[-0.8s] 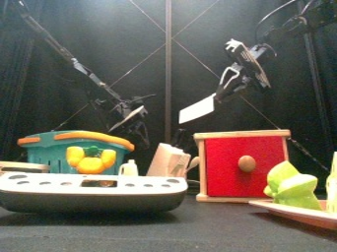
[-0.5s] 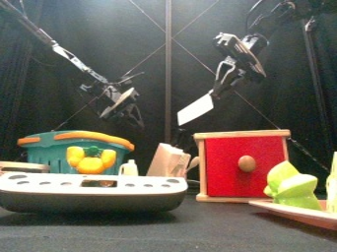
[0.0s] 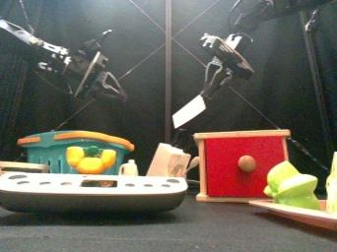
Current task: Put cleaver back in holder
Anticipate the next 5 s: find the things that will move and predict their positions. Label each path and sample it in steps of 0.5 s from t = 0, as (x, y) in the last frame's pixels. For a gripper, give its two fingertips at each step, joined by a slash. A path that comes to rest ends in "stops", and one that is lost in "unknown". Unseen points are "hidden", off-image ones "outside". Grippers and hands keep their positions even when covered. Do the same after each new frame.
cleaver with white blade: (194, 107) (189, 115) (187, 125) (185, 124) (184, 125) (182, 124) stops
left gripper: (127, 97)/(124, 100) (111, 92)/(108, 95) (101, 90)/(99, 93) (101, 92)/(98, 95) (100, 93)/(98, 96) stops
right gripper: (203, 96)/(207, 99) (197, 103)/(202, 105) (194, 112)/(200, 114) (191, 111)/(197, 113) (190, 111)/(196, 113) (188, 111)/(194, 112) (188, 112)/(193, 114) (188, 113)/(194, 115) (188, 113)/(194, 114) stops

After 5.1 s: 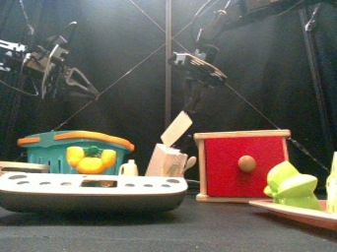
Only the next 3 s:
cleaver with white blade: (181, 125) (181, 126) (181, 126) (180, 127) (178, 129) (178, 131) (176, 133)
right gripper: (186, 111)/(192, 113) (186, 112)/(192, 114) (187, 112)/(193, 114) (186, 113)/(192, 115) (183, 115)/(189, 116) (183, 117)/(189, 118) (181, 119)/(187, 120)

